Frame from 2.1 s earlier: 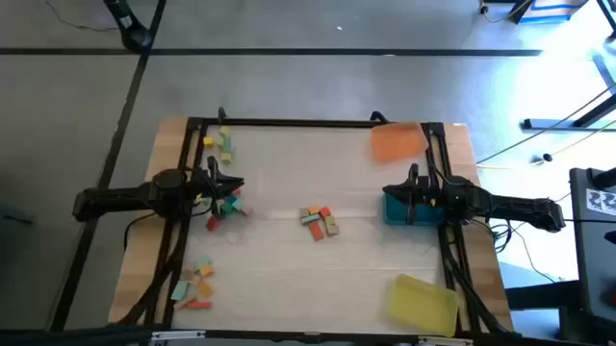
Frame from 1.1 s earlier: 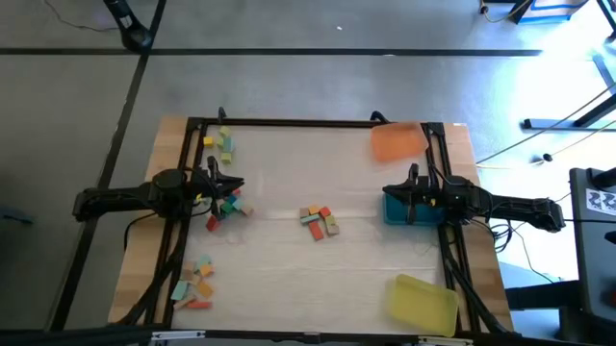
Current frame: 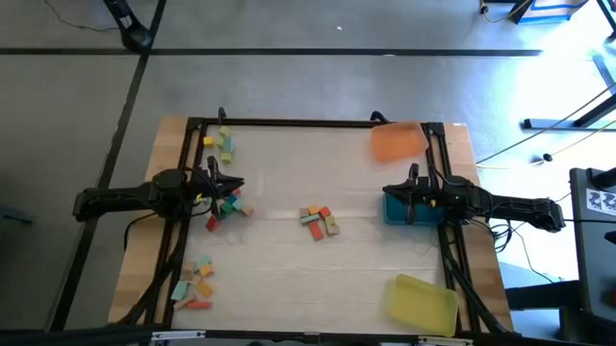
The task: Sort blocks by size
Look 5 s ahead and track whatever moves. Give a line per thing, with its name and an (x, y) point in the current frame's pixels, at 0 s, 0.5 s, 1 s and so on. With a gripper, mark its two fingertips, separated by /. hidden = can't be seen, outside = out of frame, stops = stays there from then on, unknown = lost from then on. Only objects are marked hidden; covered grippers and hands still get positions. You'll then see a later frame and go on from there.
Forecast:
robot's left gripper: (243, 181)/(244, 183) (243, 181)/(244, 183) (243, 181)/(244, 183) (243, 179)/(243, 181) (240, 174)/(240, 176) (245, 175)/(245, 177) (268, 185)/(268, 187) (277, 196)/(277, 198) stops
robot's right gripper: (383, 190)/(383, 190) (383, 190)/(383, 190) (384, 187)/(384, 187) (391, 170)/(391, 170) (378, 173)/(378, 173) (353, 173)/(353, 173) (332, 181)/(332, 181) (330, 212)/(329, 203) (323, 213)/(331, 197) stops

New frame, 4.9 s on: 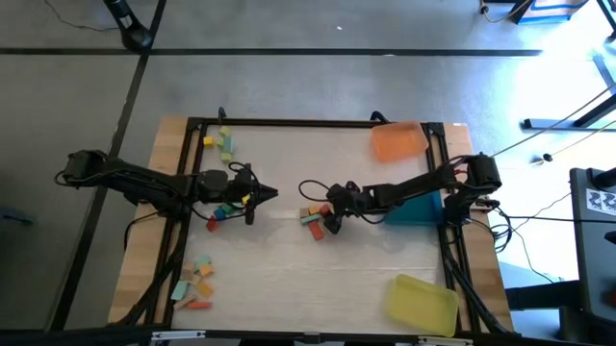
small red cube: (324, 210) (328, 201) (328, 202) (335, 194) (369, 154) hidden hidden hidden hidden (393, 141) (393, 141)
robot's right gripper: (322, 213)/(331, 200) (326, 206)/(332, 196) (327, 205)/(330, 198) (334, 196)/(337, 189) (367, 155)/(372, 149) (390, 135)/(397, 131) (388, 140)/(397, 135) (367, 158)/(377, 148) (354, 194)/(357, 179) (342, 226)/(339, 209) (337, 229)/(334, 214)

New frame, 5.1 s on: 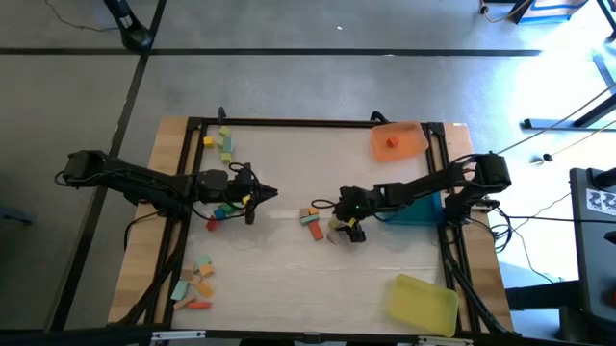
small yellow-green cube: (335, 223) (335, 222) hidden hidden hidden hidden hidden hidden (398, 151) stops
robot's left gripper: (278, 192)/(278, 194) (278, 192)/(278, 194) (278, 192)/(278, 194) (278, 192)/(278, 194) (278, 192)/(278, 194) (278, 192)/(278, 194) (278, 192)/(278, 194) (278, 192)/(278, 194) (278, 192)/(278, 194) (288, 197)/(288, 199) (292, 203)/(292, 204)
robot's right gripper: (336, 230)/(333, 214) (333, 228)/(332, 220) (340, 213)/(339, 205) (366, 163)/(369, 156) (390, 136)/(396, 131) (395, 133)/(406, 125) (358, 163)/(363, 151) (337, 191)/(337, 176) (319, 209)/(317, 194) (313, 211)/(312, 197) (313, 214)/(312, 200)

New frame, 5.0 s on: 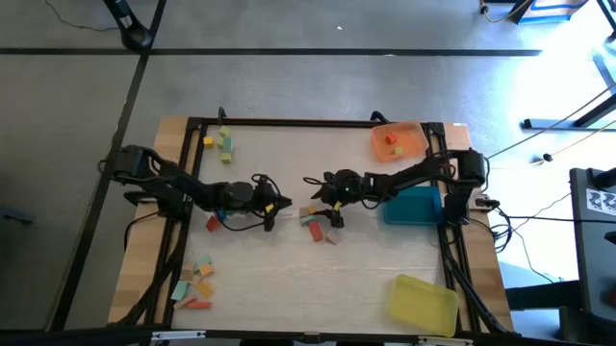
small orange cube: (313, 210) (313, 207) (312, 205) (318, 196) (344, 170) (374, 139) hidden hidden hidden hidden hidden
robot's left gripper: (292, 203)/(292, 204) (292, 205)/(292, 207) (292, 207)/(292, 208) (292, 207)/(292, 209) (292, 207)/(292, 209) (292, 207)/(292, 208) (292, 207)/(292, 208) (292, 207)/(292, 208) (293, 206)/(293, 208) (302, 205)/(303, 219) (299, 201)/(301, 216)
robot's right gripper: (313, 214)/(312, 200) (311, 213)/(310, 199) (309, 213)/(308, 203) (311, 205)/(311, 197) (340, 174)/(343, 166) (380, 140)/(386, 135) (394, 135)/(400, 131) (393, 139)/(400, 135) (377, 144)/(386, 137) (347, 172)/(352, 158) (343, 175)/(348, 161)

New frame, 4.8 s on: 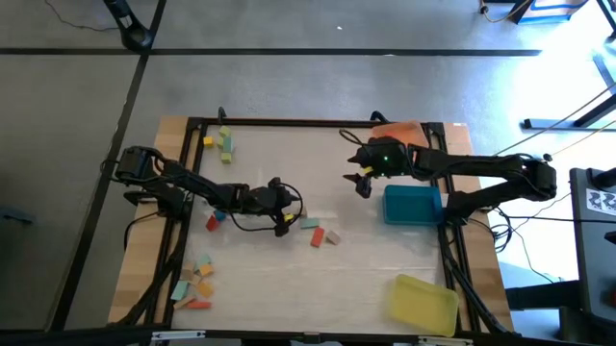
small plain wooden cube: (302, 211) (302, 211) (302, 211) (300, 208) (301, 206) (305, 205) (307, 201) (307, 195) (306, 189) (307, 186) (319, 178)
robot's left gripper: (299, 201)/(302, 216) (300, 201)/(303, 215) (303, 202)/(305, 217) (308, 197)/(308, 212) (311, 202)/(308, 216) (312, 206)/(311, 214) (314, 199)/(313, 208) (312, 183)/(313, 193) (312, 182)/(313, 192) (312, 182)/(314, 194) (294, 182)/(297, 198)
robot's right gripper: (344, 176)/(349, 161) (343, 175)/(348, 160) (343, 175)/(348, 160) (343, 175)/(348, 160) (343, 175)/(348, 160) (343, 175)/(348, 161) (336, 185)/(340, 170) (314, 192)/(318, 180) (302, 190)/(305, 179) (303, 188)/(304, 182) (314, 178)/(316, 172)

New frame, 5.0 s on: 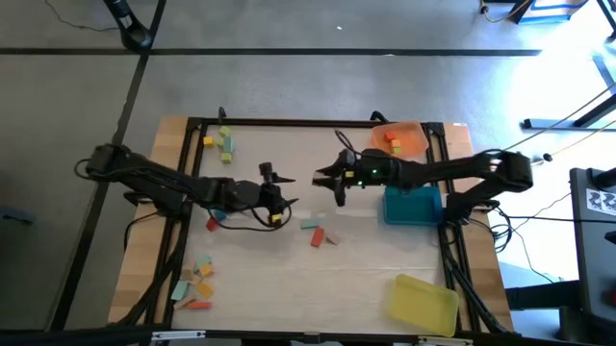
small plain wooden cube: (319, 178) (369, 140) hidden hidden hidden (383, 145) stops
small plain wooden cube: (246, 209) hidden hidden hidden hidden hidden hidden hidden hidden hidden (297, 201)
robot's left gripper: (294, 182)/(297, 198) (275, 188)/(279, 203) (273, 189)/(277, 204) (268, 193)/(272, 208) (248, 201)/(250, 216) (247, 202)/(247, 216) (248, 201)/(247, 215) (250, 204)/(250, 212) (270, 204)/(270, 212) (293, 199)/(293, 208) (298, 196)/(298, 206)
robot's right gripper: (314, 178)/(316, 172) (366, 141)/(372, 136) (383, 138)/(391, 134) (370, 145)/(383, 137) (347, 176)/(355, 160) (341, 188)/(347, 171) (338, 188)/(345, 171) (338, 188)/(345, 172) (328, 190)/(333, 173) (309, 204)/(309, 190) (302, 209)/(298, 196)

